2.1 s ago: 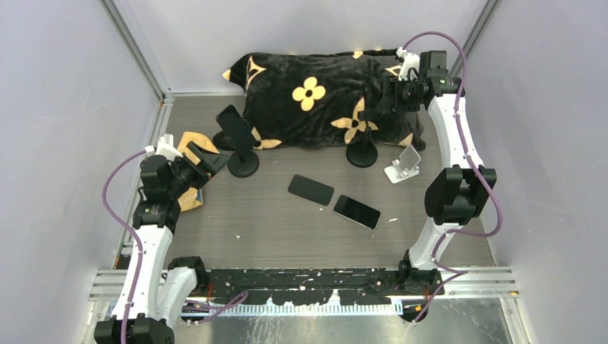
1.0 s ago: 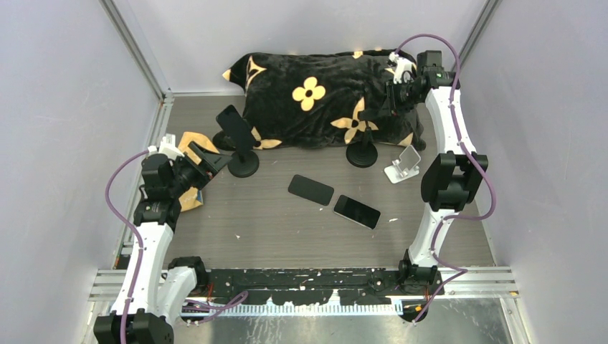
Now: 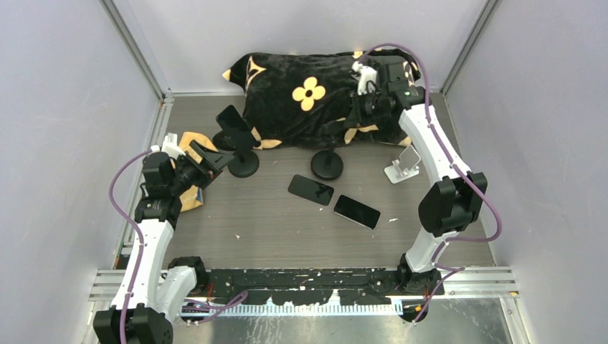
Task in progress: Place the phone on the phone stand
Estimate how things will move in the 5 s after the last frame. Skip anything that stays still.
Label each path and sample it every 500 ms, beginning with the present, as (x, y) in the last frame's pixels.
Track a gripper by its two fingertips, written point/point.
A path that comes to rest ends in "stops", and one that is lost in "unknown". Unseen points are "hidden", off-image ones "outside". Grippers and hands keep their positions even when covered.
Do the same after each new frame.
left gripper: (235, 156)/(221, 169) (235, 156)/(222, 170) (247, 162)/(235, 176) (263, 170)/(250, 184) (286, 182)/(273, 197) (296, 185)/(285, 201) (297, 185)/(288, 201) (298, 185)/(288, 201) (299, 185)/(290, 201) (302, 185)/(294, 201) (318, 188)/(311, 203)
right gripper: (342, 122)/(348, 128) (339, 122)/(345, 129) (334, 125)/(341, 134) (328, 128)/(336, 139) (344, 162)/(359, 167) (353, 199)/(369, 201) (345, 207)/(364, 218) (342, 210)/(359, 222) (342, 211)/(358, 223) (342, 209)/(358, 221) (343, 199)/(357, 210)

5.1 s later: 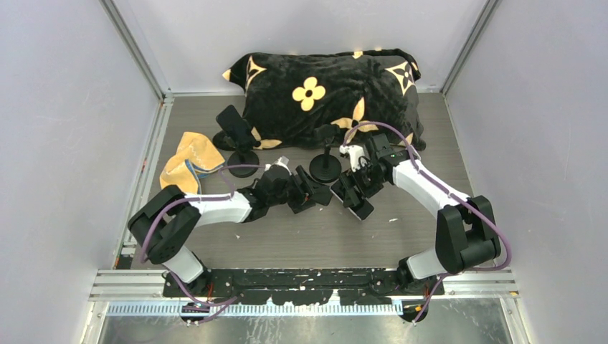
black phone with silver edge: (352, 200) (343, 192) (337, 193) (322, 197) (322, 202) (327, 207) (328, 209) (335, 206) (354, 197) (360, 192) (360, 192)
left gripper: (323, 189)/(315, 203) (333, 187)/(325, 198) (331, 188)/(327, 197) (318, 192)/(315, 198) (317, 196)/(314, 202) (321, 200)/(318, 207) (322, 202)/(319, 209) (325, 193)/(317, 204) (319, 148)/(312, 161) (326, 127)/(319, 138) (333, 129)/(324, 136)
right gripper: (343, 196)/(357, 206) (338, 185)/(352, 196) (338, 184)/(352, 195) (341, 199)/(365, 197) (341, 204)/(368, 200) (333, 204)/(354, 201) (329, 200)/(341, 201) (336, 196)/(345, 198) (358, 188)/(364, 192) (366, 185)/(371, 189) (366, 184)/(371, 189)

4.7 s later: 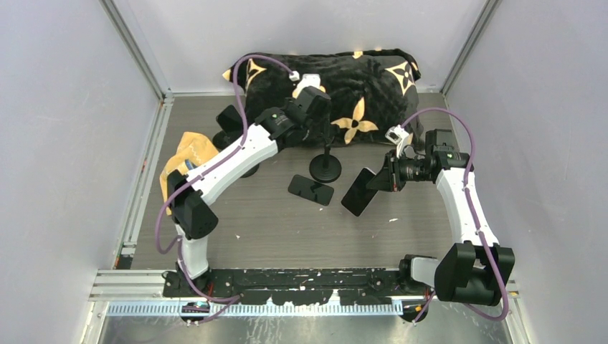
black phone stand with round base: (326, 156) (326, 156) (325, 157) (325, 160) (333, 169) (348, 188) (356, 208) stops
black phone with silver edge: (360, 192) (360, 192) (360, 192) (360, 190) (365, 180) (349, 176) (345, 173) (346, 178) (347, 184) stops
left gripper: (333, 126)/(324, 136) (333, 131)/(324, 136) (331, 135)/(323, 137) (331, 138)/(323, 141) (340, 141)/(332, 145) (348, 157)/(341, 161) (349, 168)/(341, 173) (347, 172)/(339, 177) (345, 176)/(337, 181) stops
right gripper: (366, 184)/(371, 189) (366, 184)/(371, 189) (366, 184)/(371, 189) (367, 183)/(371, 187) (371, 172)/(376, 177) (356, 169)/(362, 174) (353, 167)/(358, 172) (353, 171)/(359, 176) (356, 177)/(361, 181) (359, 181)/(363, 185) (360, 181)/(364, 185)

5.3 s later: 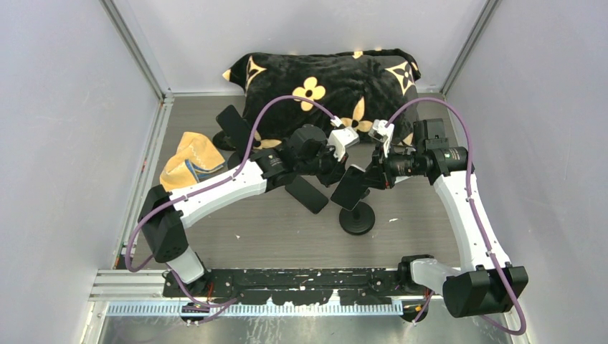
left gripper: (345, 179)/(335, 185) (346, 179)/(336, 185) (347, 180)/(337, 187) (348, 181)/(338, 187) (348, 181)/(338, 188) (348, 181)/(338, 189) (349, 182)/(340, 190) (355, 186)/(345, 193) (359, 188)/(349, 195) stops

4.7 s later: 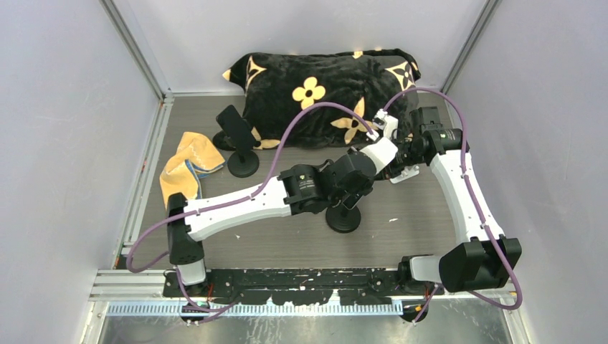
black phone stand with round base: (346, 206) (346, 206) (346, 206) (346, 206) (345, 206) (345, 206) (345, 206) (347, 205) (344, 205) (330, 205) (305, 195)
black phone with silver edge: (354, 185) (354, 185) (352, 187) (350, 187) (350, 188) (351, 188) (354, 188) (356, 185) (352, 185) (342, 186) (317, 175)
left gripper: (361, 189)/(351, 197) (357, 189)/(346, 199) (333, 177)/(321, 191) (330, 181)/(317, 188) (336, 189)/(324, 194) (341, 193)/(332, 196) (343, 200)/(335, 201) (344, 201)/(337, 203) (340, 202)/(334, 204) (330, 202)/(325, 206) (308, 193)/(303, 198)
right gripper: (365, 176)/(370, 181) (363, 176)/(367, 181) (359, 180)/(364, 185) (359, 181)/(364, 185) (358, 186)/(364, 191) (360, 189)/(365, 194) (360, 190)/(366, 195) (361, 190)/(367, 195) (362, 193)/(367, 197) stops

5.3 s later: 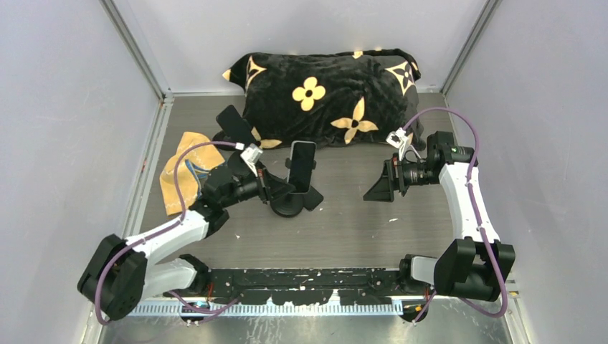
black phone stand with round base: (291, 189) (262, 183) (243, 184) (235, 184) (236, 185) (233, 187) (229, 188) (226, 190) (225, 193) stops
black phone with silver edge: (301, 167) (266, 156) (243, 155) (234, 156) (233, 159) (231, 160) (225, 161) (220, 164) (216, 171) (214, 176) (214, 176)
left gripper: (295, 186)/(290, 192) (265, 179)/(262, 185) (247, 178)/(243, 184) (239, 178)/(236, 186) (238, 181)/(236, 189) (236, 182)/(233, 191) (232, 182)/(230, 191) (229, 182)/(227, 193) (227, 182)/(226, 195) (222, 183)/(220, 199) (213, 184)/(212, 203)

